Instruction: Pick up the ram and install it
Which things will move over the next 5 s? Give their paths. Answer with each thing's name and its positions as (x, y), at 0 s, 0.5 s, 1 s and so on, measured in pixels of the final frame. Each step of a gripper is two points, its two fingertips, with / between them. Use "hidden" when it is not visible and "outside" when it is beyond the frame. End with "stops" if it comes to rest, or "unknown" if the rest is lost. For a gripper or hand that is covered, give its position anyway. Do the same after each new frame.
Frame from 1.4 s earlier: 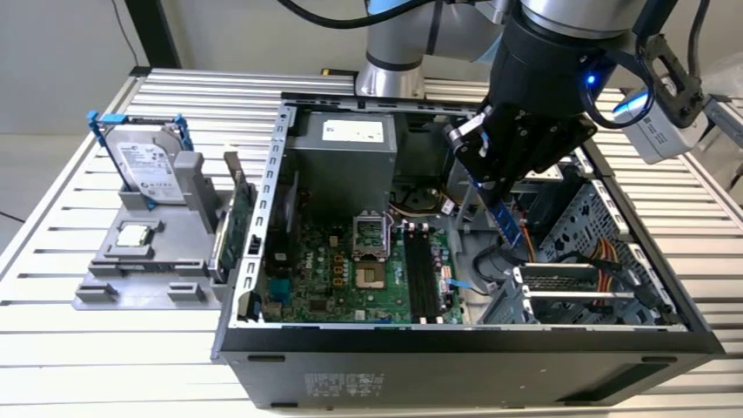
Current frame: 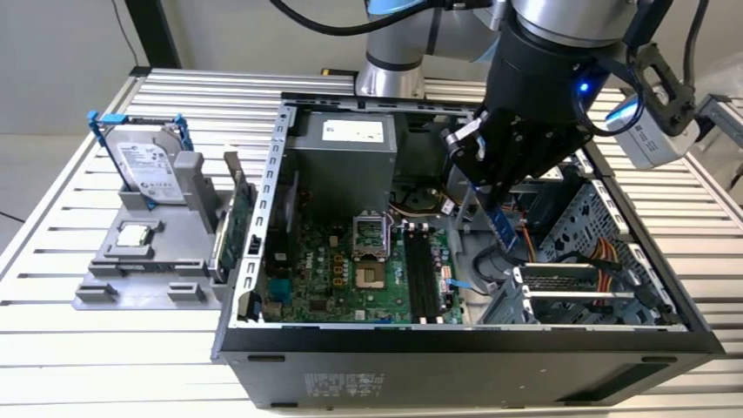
blue RAM stick: (486, 207) (485, 210) (484, 212) (482, 215) (481, 217) (479, 218) (478, 220) stops
gripper: (488, 203)/(488, 203) (485, 205)/(485, 205) (483, 207)/(483, 207) (482, 209)/(482, 209) (481, 211)/(481, 211) (480, 212)/(480, 212) (479, 215)/(479, 215) stops

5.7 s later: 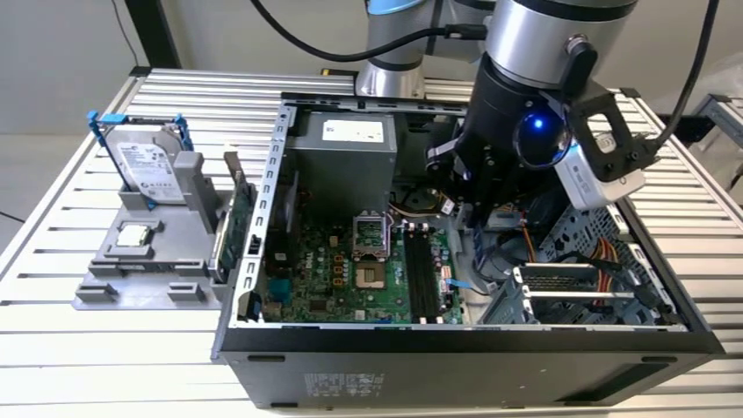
blue RAM stick: (474, 228) (470, 232) (467, 237) (464, 243) (462, 247) (460, 252) (457, 256) (456, 258) stops
gripper: (474, 222)/(474, 222) (469, 227)/(469, 227) (466, 232)/(466, 232) (464, 236)/(464, 236) (461, 241)/(461, 241) (459, 246)/(459, 246) (457, 250)/(457, 250) (457, 252)/(457, 252) stops

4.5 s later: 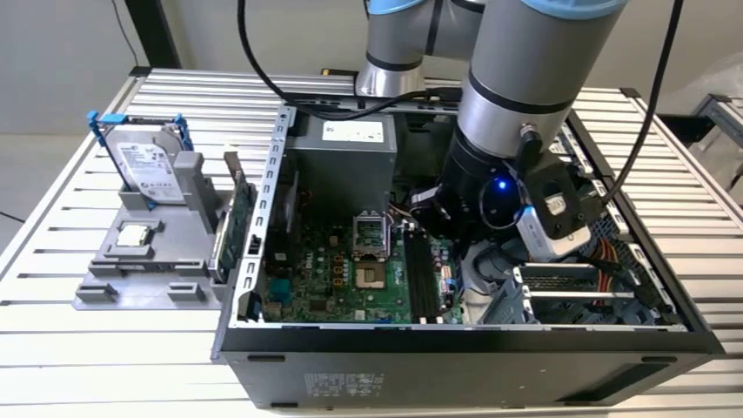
blue RAM stick: (456, 260) (454, 262) (453, 265) (450, 267) (449, 268) (447, 270) (445, 271) stops
gripper: (456, 253)/(456, 253) (455, 256)/(455, 256) (454, 258)/(454, 258) (452, 262)/(452, 262) (449, 262)/(449, 262) (446, 263)/(446, 263) (445, 266)/(445, 266) stops

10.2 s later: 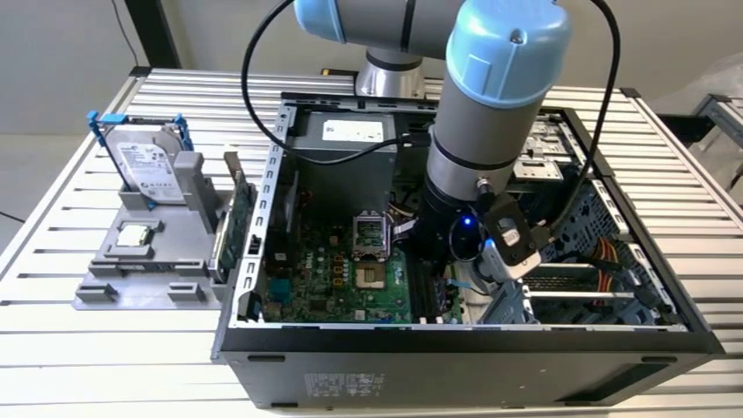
gripper: (435, 271)/(435, 271) (434, 270)/(434, 270) (434, 270)/(434, 270) (434, 271)/(434, 271) (433, 271)/(433, 271) (433, 272)/(433, 272) (433, 273)/(433, 273) (433, 273)/(433, 273) (467, 267)/(402, 269) (467, 267)/(402, 269) (470, 261)/(403, 263)

